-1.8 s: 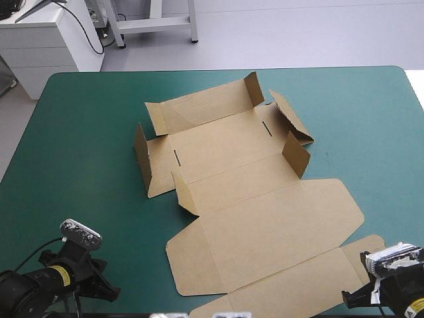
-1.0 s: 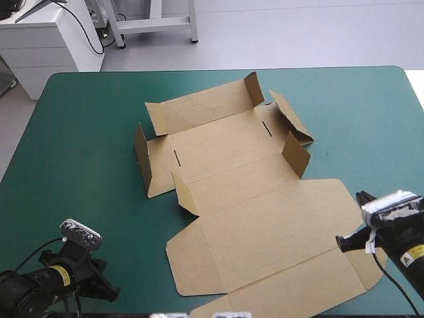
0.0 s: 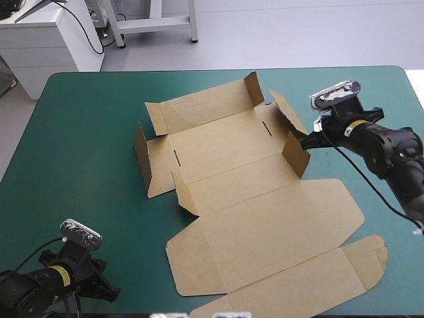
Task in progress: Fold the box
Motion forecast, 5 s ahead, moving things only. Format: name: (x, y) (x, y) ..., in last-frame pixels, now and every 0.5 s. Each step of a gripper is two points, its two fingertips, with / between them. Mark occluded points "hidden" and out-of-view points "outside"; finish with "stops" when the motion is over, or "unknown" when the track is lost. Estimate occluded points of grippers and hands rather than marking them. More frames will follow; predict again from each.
brown cardboard box: (255, 203) (255, 203) (255, 203) (255, 203) (255, 203) (257, 203) (260, 203) (256, 202) (251, 200) (245, 200) (239, 199)
left gripper: (95, 259)/(99, 262) (95, 259)/(99, 262) (95, 259)/(99, 262) (95, 259)/(99, 262) (95, 259)/(99, 262) (91, 246)/(95, 250) (88, 233)/(92, 237) (85, 231)/(89, 234) (83, 230)/(87, 234) (83, 228)/(87, 232) (84, 226)/(88, 230)
right gripper: (315, 125)/(332, 119) (303, 130)/(321, 125) (290, 135)/(309, 132) (288, 150)/(304, 144) (291, 152)/(296, 148) (292, 149)/(296, 146) (293, 146)/(297, 143) (277, 136)/(279, 133) (261, 131)/(262, 127) (251, 134)/(251, 131) (240, 138)/(241, 134)

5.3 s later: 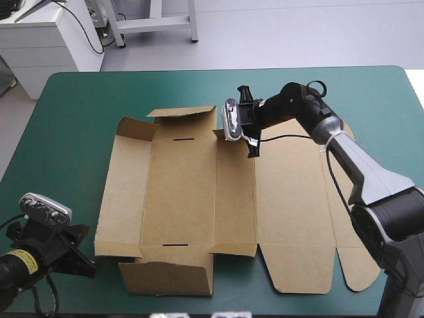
left gripper: (84, 225)/(88, 229) (85, 220)/(89, 224) (85, 215)/(90, 219) (87, 208)/(91, 211) (91, 198)/(95, 201) (94, 187)/(98, 191) (98, 177)/(101, 183) (100, 168)/(102, 178) (91, 164)/(94, 178) (84, 165)/(87, 180) (104, 198)/(110, 197)
right gripper: (235, 140)/(235, 136) (243, 135)/(245, 126) (251, 130)/(255, 116) (269, 134)/(275, 118) (304, 155)/(314, 143) (339, 176)/(353, 168) (363, 195)/(379, 189) (369, 211)/(383, 204) (369, 215)/(382, 208) stops

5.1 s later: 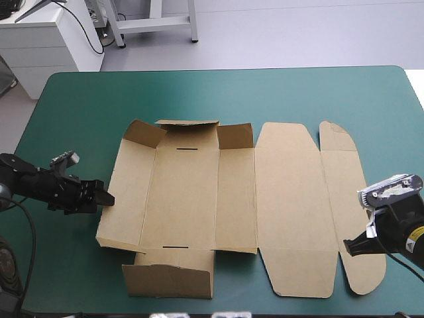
brown cardboard box: (238, 206) (238, 206) (239, 206) (240, 206) (248, 193) (254, 185) (252, 204) (247, 215) (237, 224) stops
left gripper: (108, 204)/(114, 200) (114, 209)/(121, 204) (121, 214)/(128, 210) (125, 213)/(127, 211) (141, 165)/(143, 165) (164, 127)/(166, 128) (213, 132)/(213, 129) (209, 138)/(208, 134) (198, 154)/(198, 150) (203, 154)/(203, 150) (203, 148)/(203, 144)
right gripper: (367, 213)/(380, 206) (366, 212)/(380, 205) (366, 212)/(380, 205) (365, 212)/(378, 205) (364, 212)/(377, 206) (363, 213)/(376, 206) (363, 213)/(376, 206) (362, 209)/(376, 203) (361, 206)/(376, 199) (360, 203)/(376, 197) (355, 189)/(371, 183)

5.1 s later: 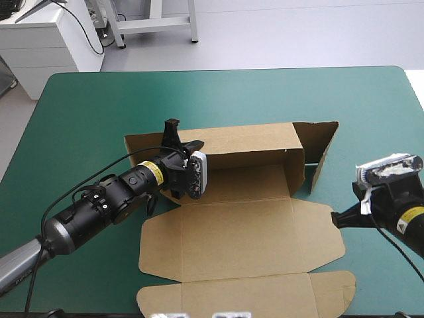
brown cardboard box: (238, 222) (238, 222) (238, 222) (235, 220) (231, 218) stops
left gripper: (203, 147)/(203, 143) (203, 147)/(203, 143) (203, 148)/(203, 144) (197, 144)/(197, 140) (191, 141)/(191, 137) (191, 138)/(190, 134) (191, 138)/(190, 134) (191, 139)/(190, 135) (191, 140)/(191, 136) stops
right gripper: (354, 185)/(370, 180) (332, 134)/(350, 129) (312, 88)/(332, 83) (303, 101)/(323, 97) (294, 115)/(314, 111) (290, 123)/(308, 116) (284, 144)/(296, 130) (278, 162)/(286, 143) (273, 167)/(282, 150) (267, 173)/(279, 157) (265, 177)/(276, 163)

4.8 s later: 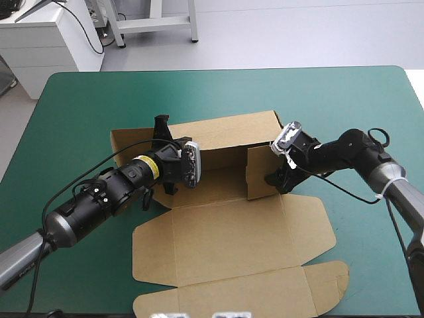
brown cardboard box: (229, 218) (229, 217) (229, 217) (227, 218) (227, 224) (227, 224) (229, 219) (238, 219) (246, 219) (249, 214) (247, 209)
left gripper: (192, 142)/(191, 138) (192, 141)/(191, 137) (191, 141)/(191, 137) (189, 148)/(187, 142) (184, 178)/(182, 143) (187, 202)/(179, 167) (178, 187)/(172, 153) (136, 154)/(137, 140) (95, 120)/(102, 128) (79, 109)/(89, 125) (81, 111)/(91, 126)
right gripper: (265, 179)/(276, 163) (265, 174)/(277, 163) (274, 166)/(285, 159) (272, 166)/(277, 163) (266, 169)/(270, 166) (266, 167)/(270, 163) (265, 161)/(270, 158) (271, 160)/(275, 157) (277, 158)/(281, 155) (273, 149)/(278, 146) (270, 128)/(279, 124)

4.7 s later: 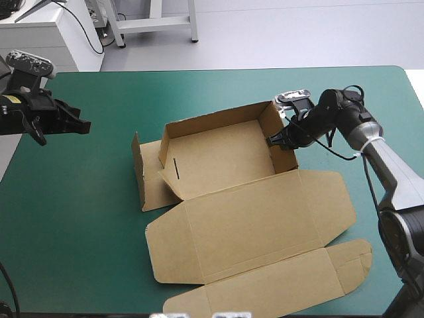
brown cardboard box: (248, 211) (246, 207) (246, 207) (246, 207) (246, 207) (246, 203) (246, 186) (251, 168) (264, 151) stops
left gripper: (80, 111)/(90, 126) (82, 111)/(91, 126) (82, 110)/(91, 127) (82, 110)/(91, 127) (82, 110)/(91, 127) (82, 110)/(91, 127) (80, 111)/(90, 127) (80, 116)/(88, 129) (90, 132)/(91, 135) (134, 126)/(135, 131) (140, 103)/(141, 108)
right gripper: (269, 142)/(274, 140) (271, 119)/(282, 113) (269, 119)/(281, 114) (269, 128)/(278, 124) (269, 137)/(276, 134) (271, 138)/(276, 136) (280, 117)/(285, 114) (296, 97)/(301, 94) (327, 82)/(331, 78) stops

